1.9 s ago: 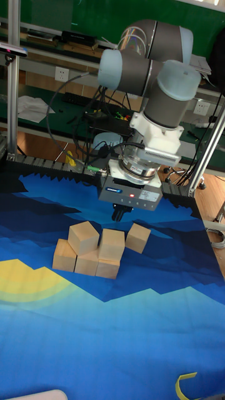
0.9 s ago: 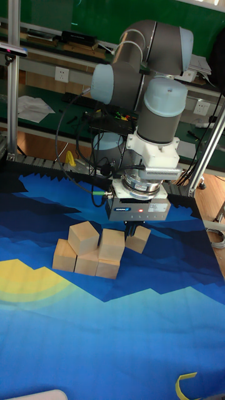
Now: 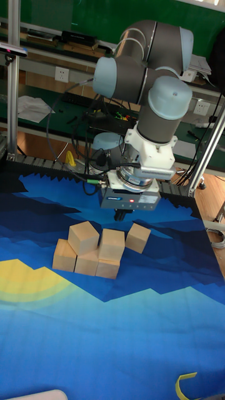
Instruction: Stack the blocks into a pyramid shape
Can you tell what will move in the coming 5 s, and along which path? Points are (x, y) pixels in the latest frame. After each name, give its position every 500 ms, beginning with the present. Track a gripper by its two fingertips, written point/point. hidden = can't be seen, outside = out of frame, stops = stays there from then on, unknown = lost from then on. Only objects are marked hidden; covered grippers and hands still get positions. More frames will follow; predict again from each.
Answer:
wooden cube: (84, 238) (84, 238) (84, 238) (84, 238) (84, 238) (84, 238) (84, 238) (84, 238) (84, 239) (86, 242) (86, 243)
black two-finger gripper: (116, 220)/(120, 221) (103, 213)/(108, 214) (105, 219)/(109, 220) (106, 225)/(111, 226) (106, 228)/(111, 229) (99, 225)/(104, 226) (88, 217)/(93, 219) (81, 215)/(86, 217) (83, 221)/(88, 223) (87, 225)/(92, 226) (89, 227)/(94, 228)

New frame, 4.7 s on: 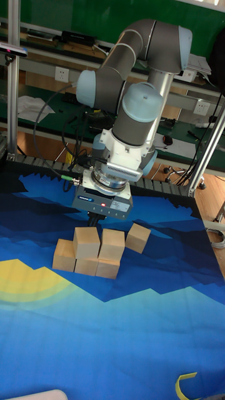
black two-finger gripper: (89, 226)/(94, 228) (89, 227)/(94, 228) (89, 228)/(94, 229) (90, 226)/(95, 227) (97, 223)/(102, 224) (115, 218)/(120, 219) (127, 220)/(133, 221) (131, 234)/(136, 235) (127, 240)/(132, 240) (124, 244)/(128, 244) (122, 244)/(127, 245)

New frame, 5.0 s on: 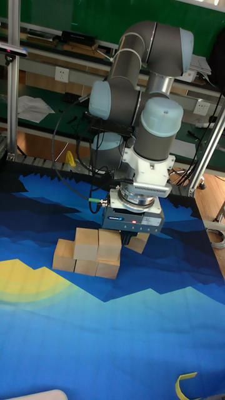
wooden cube: (86, 244) (84, 244) (82, 243) stops
wooden cube: (109, 245) (108, 245) (106, 245) (104, 245) (104, 245) (104, 245) (104, 245) (104, 245) (105, 245) (105, 246) (105, 247)
black two-finger gripper: (122, 244)/(127, 245) (121, 244)/(126, 244) (119, 243)/(124, 244) (118, 242)/(123, 243) (114, 229)/(118, 230) (110, 224)/(114, 225) (108, 226)/(112, 227) (108, 230)/(113, 231) (111, 228)/(116, 229) (113, 226)/(118, 227) (116, 223)/(120, 224)

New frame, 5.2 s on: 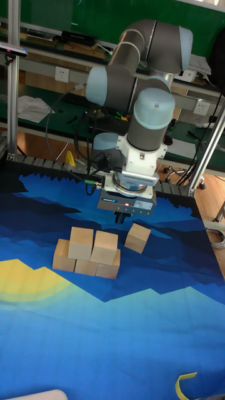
black two-finger gripper: (116, 223)/(121, 224) (102, 212)/(107, 213) (88, 212)/(93, 213) (82, 213)/(87, 214) (80, 214)/(86, 215) (78, 221)/(84, 222) (76, 237)/(82, 238) (74, 247)/(80, 249) (74, 253)/(80, 255) (74, 260)/(80, 261) (70, 260)/(75, 261)

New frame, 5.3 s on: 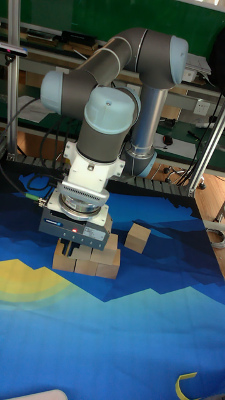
black two-finger gripper: (64, 254)/(69, 256) (62, 248)/(67, 249) (60, 241)/(66, 242) (59, 235)/(65, 236) (59, 231)/(64, 231) (61, 233)/(66, 234) (62, 233)/(68, 234) (64, 232)/(69, 233) (66, 231)/(71, 232) (69, 231)/(74, 232) (79, 230)/(85, 231)

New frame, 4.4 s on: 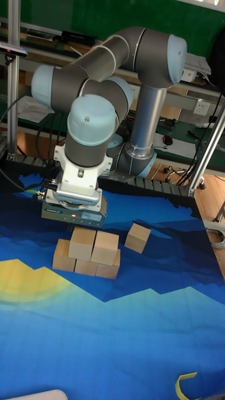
black two-finger gripper: (67, 231)/(72, 232) (77, 230)/(83, 231) (87, 229)/(93, 230) (101, 232)/(107, 232) (123, 238)/(129, 239) (126, 244)/(131, 244) (124, 245)/(130, 246) (124, 245)/(129, 246) (123, 245)/(129, 245) (120, 247)/(126, 247) (114, 250)/(120, 251)

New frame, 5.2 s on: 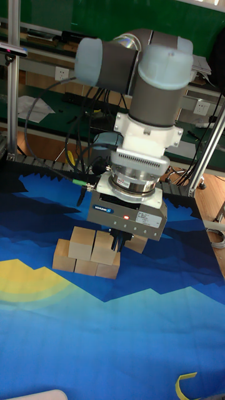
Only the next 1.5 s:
black two-finger gripper: (113, 250)/(119, 252) (108, 251)/(115, 252) (104, 251)/(110, 253) (101, 251)/(108, 253)

